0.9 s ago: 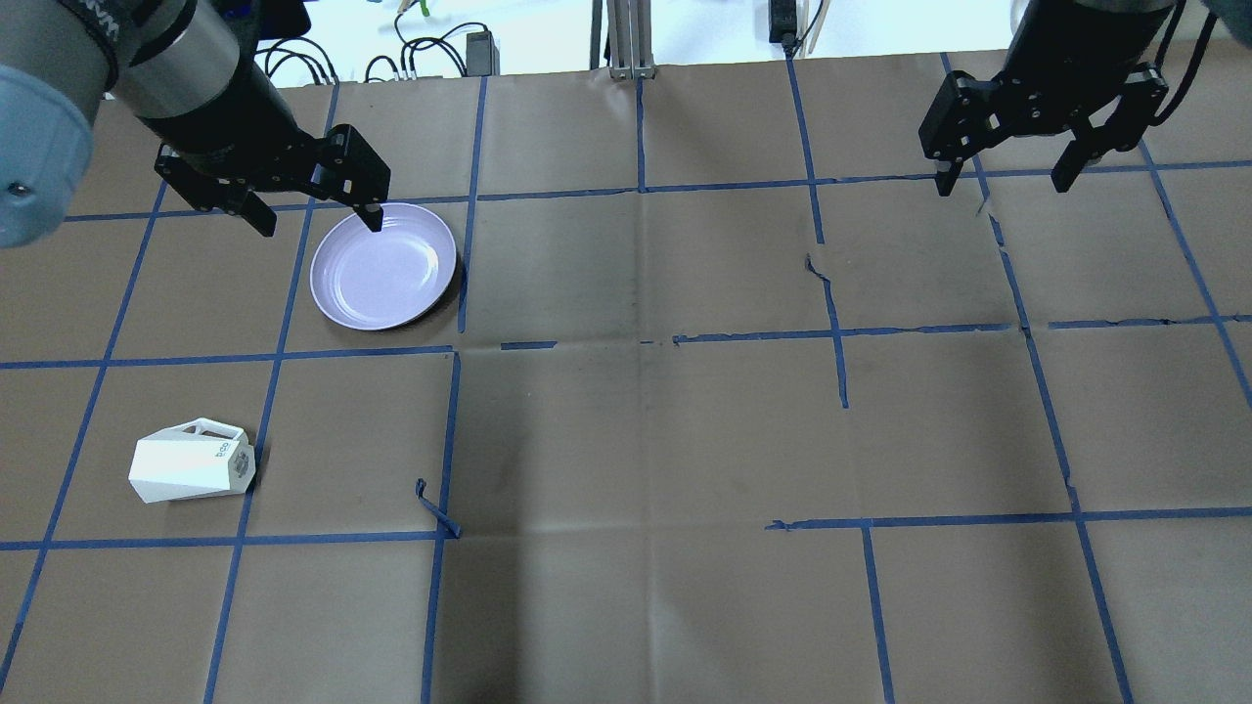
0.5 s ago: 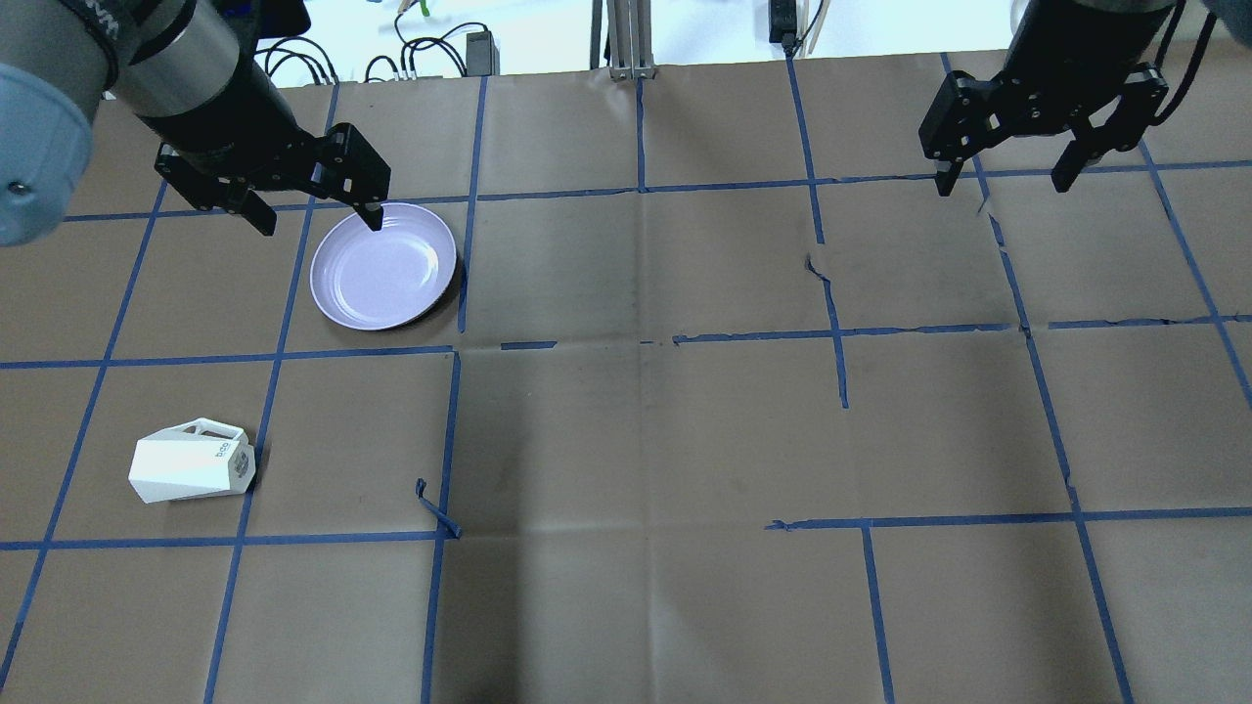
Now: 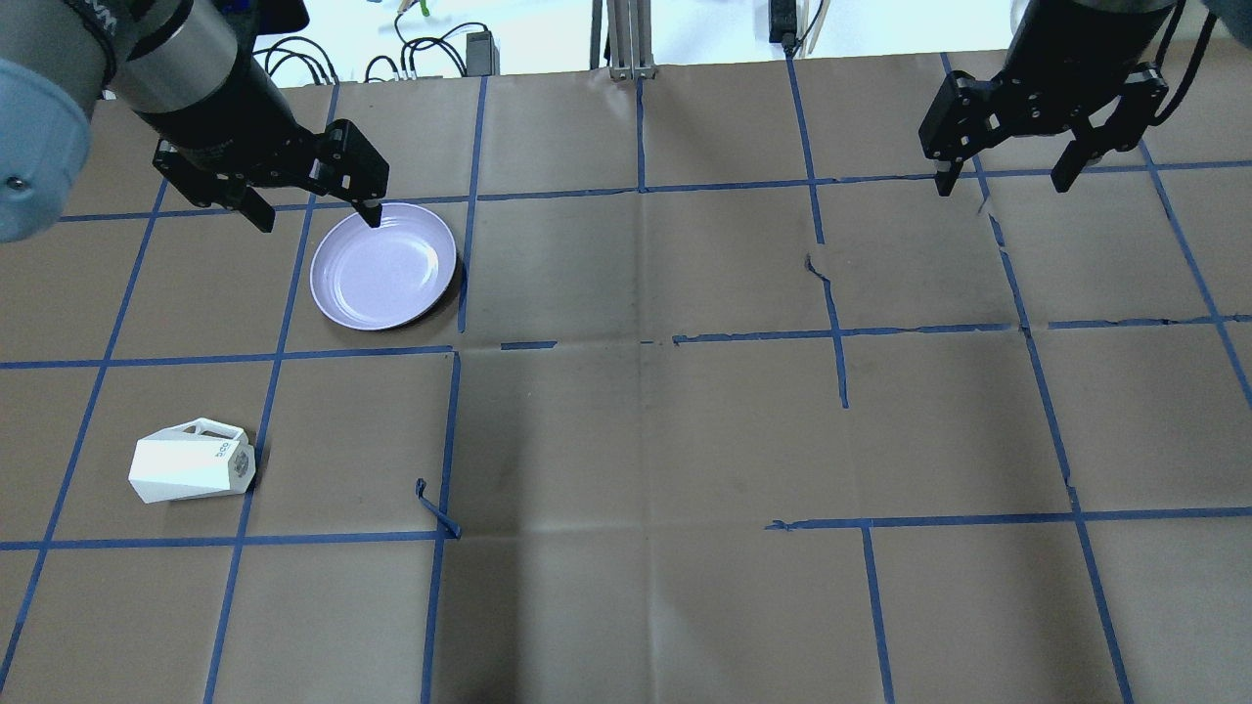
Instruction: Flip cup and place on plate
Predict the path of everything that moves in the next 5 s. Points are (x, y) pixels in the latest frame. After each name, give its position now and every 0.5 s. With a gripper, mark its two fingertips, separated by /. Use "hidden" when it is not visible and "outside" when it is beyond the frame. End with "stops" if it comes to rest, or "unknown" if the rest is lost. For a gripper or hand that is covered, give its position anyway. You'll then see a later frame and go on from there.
white faceted cup: (192, 462) (192, 462) (192, 462) (192, 462) (192, 462) (192, 462) (192, 462) (192, 462) (172, 444) (156, 395) (145, 334)
robot's left gripper: (275, 220)/(373, 216) (193, 210)/(292, 204) (17, 222)/(113, 228) outside/(34, 272) (25, 348)/(63, 348) (80, 409)/(100, 407) (127, 455)/(130, 443) (168, 467)/(162, 461) (164, 455)/(163, 455) (128, 394)/(128, 394) (166, 319)/(167, 319)

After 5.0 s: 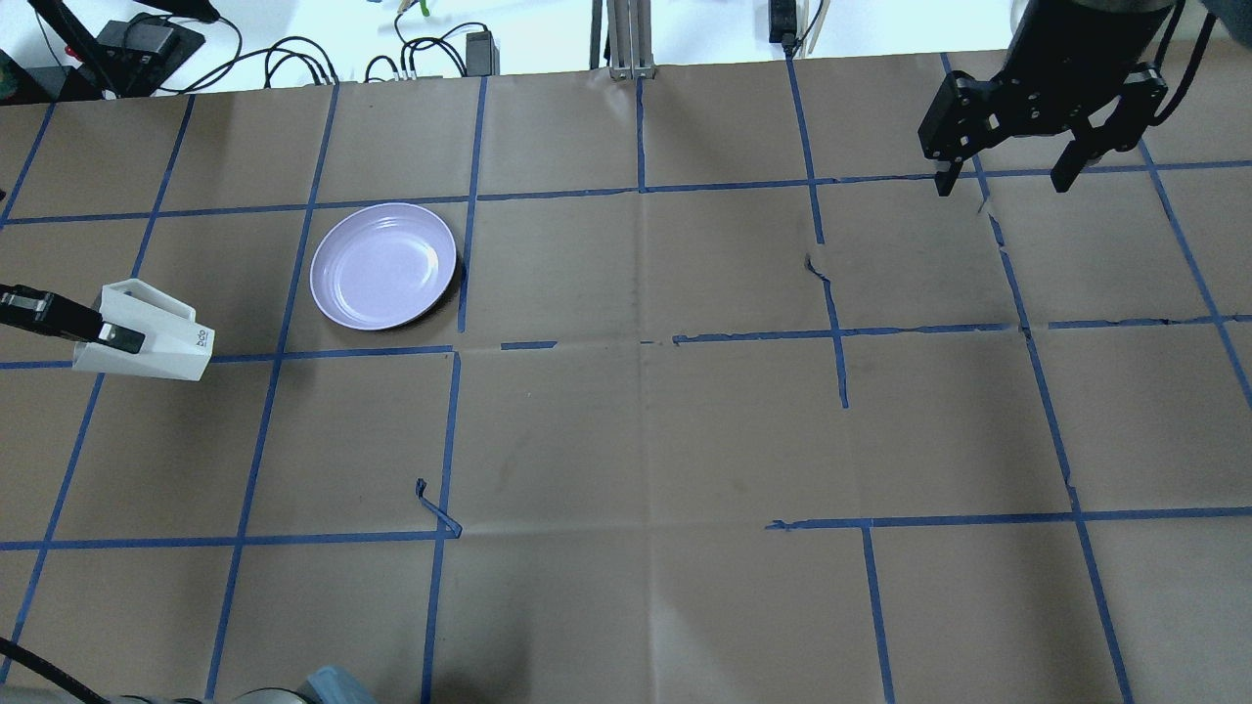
white faceted cup: (145, 334) (222, 282) (300, 230) (351, 246) (363, 252) stops
robot's left gripper: (166, 319)/(167, 319) (265, 256)/(268, 258) (341, 257)/(343, 259) (365, 266)/(368, 268) (376, 272)/(379, 275) (359, 250)/(392, 277) (345, 204)/(408, 233) (347, 177)/(433, 196) (300, 207)/(401, 215) (250, 219)/(355, 210) (244, 211)/(348, 199)

